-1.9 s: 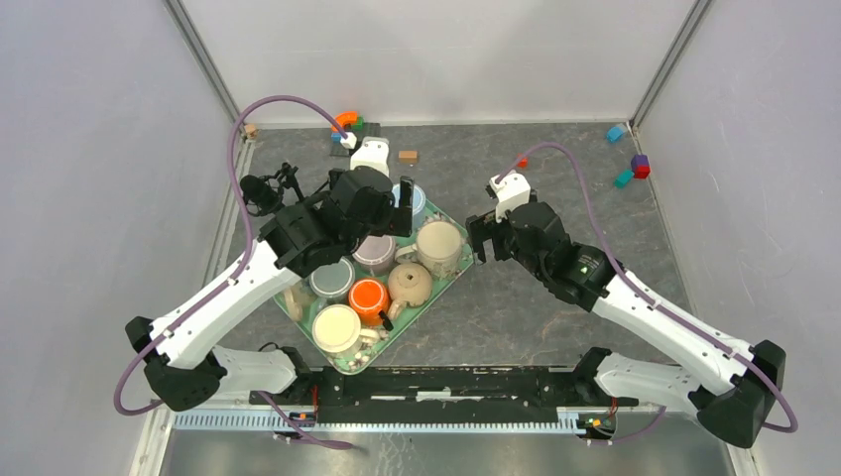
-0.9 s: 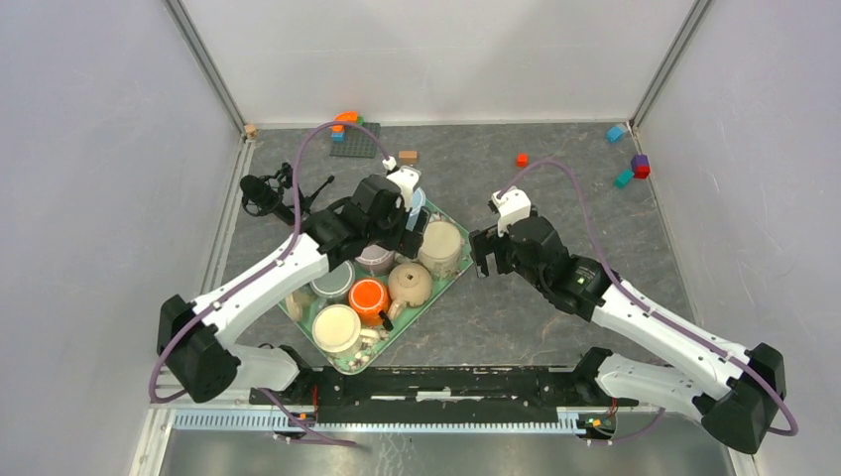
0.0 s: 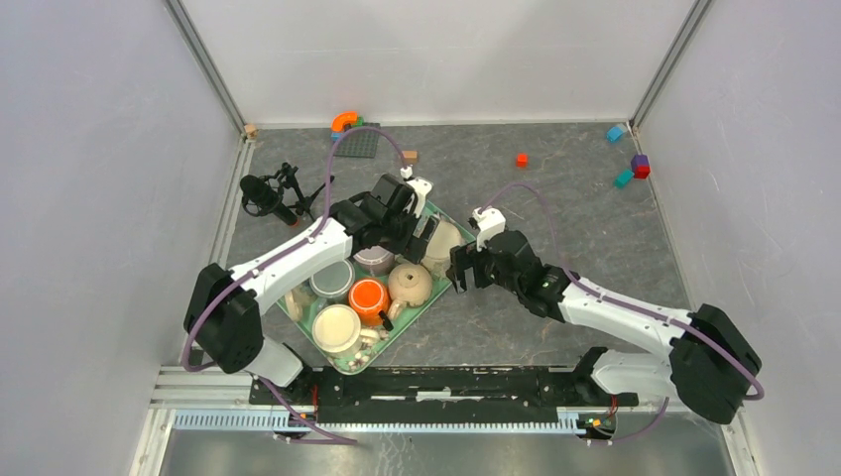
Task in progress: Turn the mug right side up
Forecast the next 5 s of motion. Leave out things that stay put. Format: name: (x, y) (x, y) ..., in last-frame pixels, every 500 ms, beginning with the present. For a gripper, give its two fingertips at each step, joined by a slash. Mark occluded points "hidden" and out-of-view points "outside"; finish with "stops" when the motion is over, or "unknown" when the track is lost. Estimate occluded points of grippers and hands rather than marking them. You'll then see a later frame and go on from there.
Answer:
cream floral mug with green interior: (440, 246) (440, 243) (436, 234) (438, 231) (444, 228) (444, 229) (444, 230) (444, 230) (443, 229) (448, 220) (459, 198)
robot's left gripper: (392, 237)/(423, 254) (396, 234)/(426, 251) (403, 239)/(428, 254) (413, 242)/(429, 252) (424, 240)/(438, 248) (423, 241)/(438, 249) (420, 244)/(434, 252) (421, 248)/(429, 252) (422, 248)/(427, 251) (428, 236)/(433, 239) (441, 218)/(447, 220)
robot's right gripper: (448, 271)/(480, 256) (449, 267)/(482, 256) (452, 246)/(486, 239) (460, 235)/(493, 229) (467, 239)/(501, 234) (476, 249)/(510, 244) (478, 253)/(512, 248) (479, 253)/(513, 249) (478, 253)/(511, 248) (475, 247)/(506, 242) (464, 244)/(488, 238)

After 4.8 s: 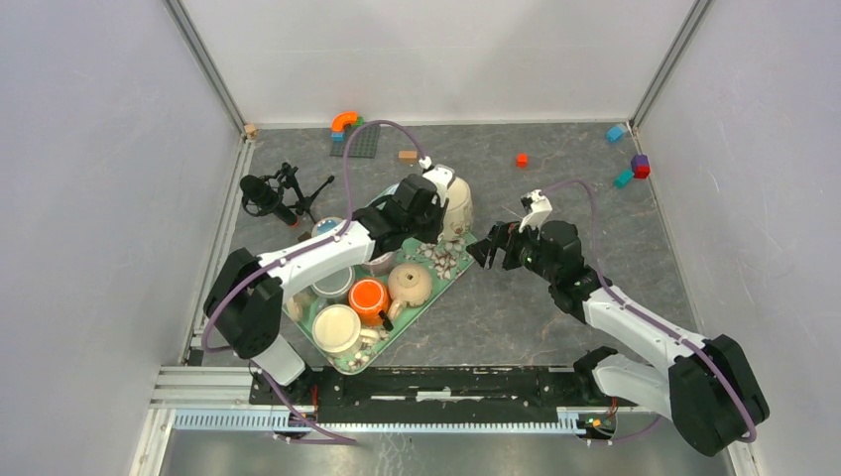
cream floral mug with green interior: (452, 209) (474, 175) (488, 155) (496, 151) (507, 147) (516, 147) (517, 147) (520, 147) (519, 147) (510, 154) (514, 189)
robot's left gripper: (436, 225)/(441, 227) (457, 197)/(463, 199) (473, 178)/(478, 179) (480, 176)/(485, 177) (492, 176)/(497, 176) (500, 175)/(505, 175) (501, 175)/(505, 175) (505, 174)/(509, 174) (502, 178)/(506, 178) (488, 185)/(498, 186) (485, 186)/(498, 188)
robot's right gripper: (468, 247)/(495, 241) (469, 239)/(484, 235) (472, 218)/(472, 221) (474, 197)/(469, 202) (479, 187)/(474, 189) (488, 187)/(484, 187) (492, 192)/(489, 189) (492, 191)/(490, 189) (492, 192)/(493, 190) (491, 197)/(494, 195) (502, 213)/(506, 212)

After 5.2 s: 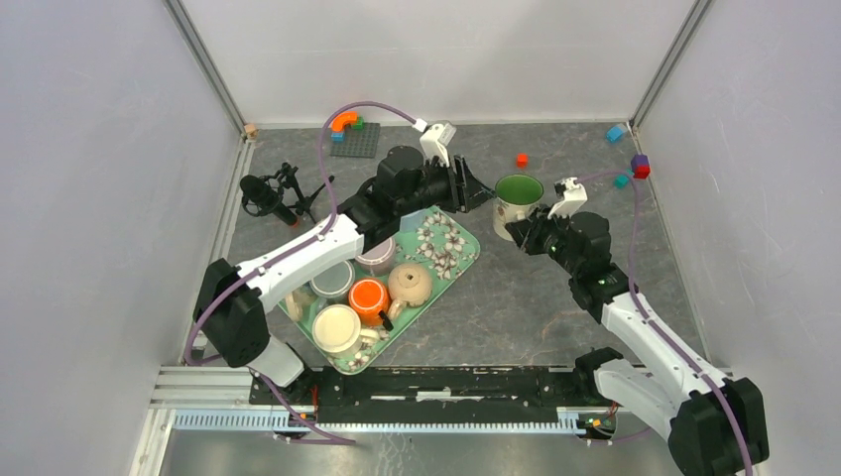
cream floral mug with green interior: (516, 206) (531, 189) (555, 179) (560, 173) stops
round tan mug: (410, 284) (410, 284) (410, 284) (410, 284) (410, 284) (410, 284) (410, 284) (410, 284) (414, 280) (421, 271) (444, 253)
robot's left gripper: (483, 191)/(496, 194) (462, 205)/(483, 209) (435, 219)/(464, 226) (424, 232)/(453, 241) (420, 238)/(448, 248) (417, 249)/(445, 258) (413, 252)/(441, 261) (403, 267)/(433, 275) (397, 292)/(429, 300) (410, 286)/(443, 291) (429, 262)/(462, 264)
robot's right gripper: (508, 223)/(513, 223) (521, 209)/(527, 209) (545, 197)/(550, 197) (552, 185)/(557, 186) (542, 177)/(549, 179) (534, 178)/(558, 184) (540, 198)/(570, 208) (497, 256)/(529, 255) (498, 284)/(532, 277) (492, 272)/(527, 264) (493, 264)/(528, 258)

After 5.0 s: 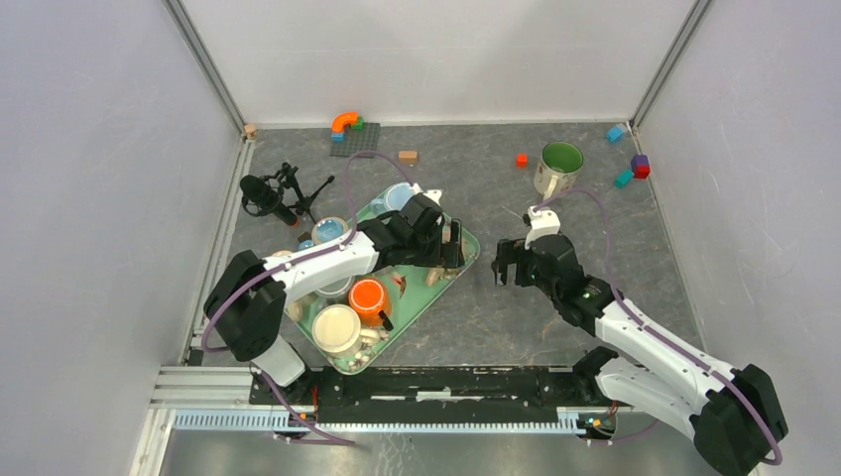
round tan mug: (445, 251) (448, 252) (449, 251) (449, 249) (448, 245) (454, 245) (462, 243) (468, 242) stops
robot's left gripper: (428, 260)/(462, 262) (421, 266)/(442, 272) (429, 269)/(440, 273) (432, 266)/(439, 269) (434, 260)/(441, 262) (442, 255)/(448, 256) (451, 255)/(456, 253) (458, 255)/(462, 251) (462, 258)/(466, 254) stops
robot's right gripper: (493, 263)/(529, 257) (509, 250)/(546, 248) (509, 249)/(545, 249) (508, 250)/(544, 250) (491, 254)/(523, 251) (478, 262)/(505, 258) (469, 275)/(489, 275) (464, 274)/(474, 279) (458, 269)/(463, 276) stops

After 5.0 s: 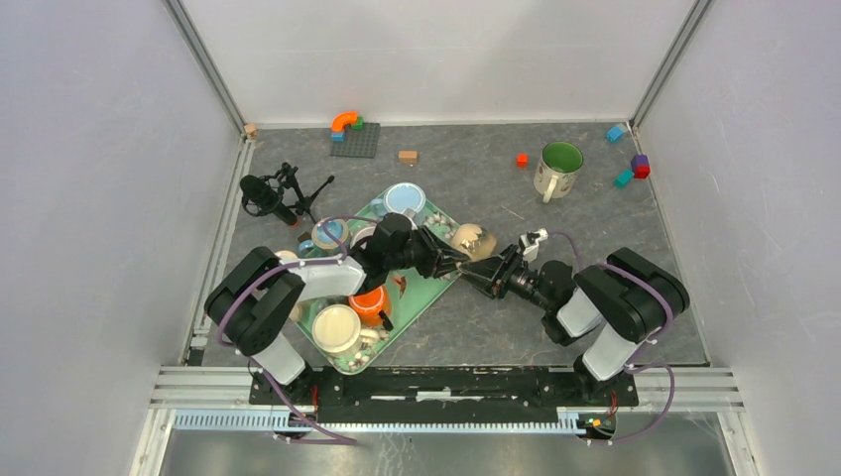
round tan mug: (472, 245) (455, 241) (448, 236) (454, 232) (459, 230) (451, 228) (446, 229) (444, 230) (442, 230) (447, 224) (483, 213)
robot's left gripper: (465, 263)/(468, 258) (457, 268)/(460, 263) (451, 271)/(454, 267) (451, 265)/(454, 263) (437, 270)/(445, 267) (418, 234)/(436, 231) (399, 225)/(424, 223) (392, 223)/(421, 219) (391, 222)/(419, 218) (389, 222)/(420, 219) (393, 225)/(424, 223)
robot's right gripper: (460, 265)/(461, 273) (456, 264)/(456, 267) (452, 268)/(454, 270) (457, 263)/(460, 264) (469, 254)/(473, 254) (461, 255)/(466, 253) (458, 258)/(464, 254) (447, 253)/(465, 243) (454, 249)/(458, 247) (459, 250)/(464, 247) (488, 225)/(494, 222)

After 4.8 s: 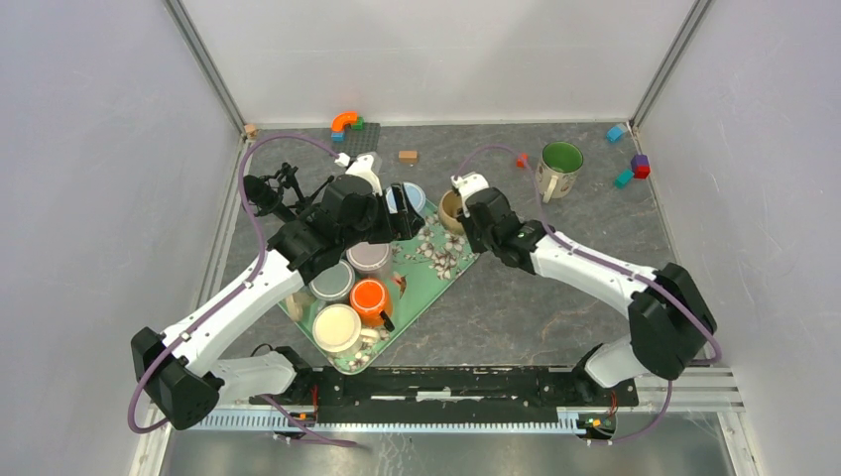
round tan mug: (459, 212) (533, 214) (574, 232) (595, 209) (600, 195) (601, 193) stops
robot's left gripper: (391, 224)/(422, 221) (400, 229)/(430, 230) (409, 234)/(438, 237) (411, 236)/(440, 240) (412, 238)/(442, 242) (412, 243)/(443, 248) (413, 244)/(444, 249) (390, 239)/(424, 241) (377, 193)/(410, 185) (380, 188)/(410, 180) (388, 207)/(416, 197)
robot's right gripper: (471, 234)/(477, 231) (534, 239)/(540, 239) (570, 260)/(577, 261) (587, 234)/(593, 236) (589, 213)/(595, 215) (585, 204)/(603, 210) (583, 199)/(618, 210) (550, 210)/(589, 216) (523, 222)/(559, 222) (513, 227)/(548, 225) (511, 229)/(546, 226)

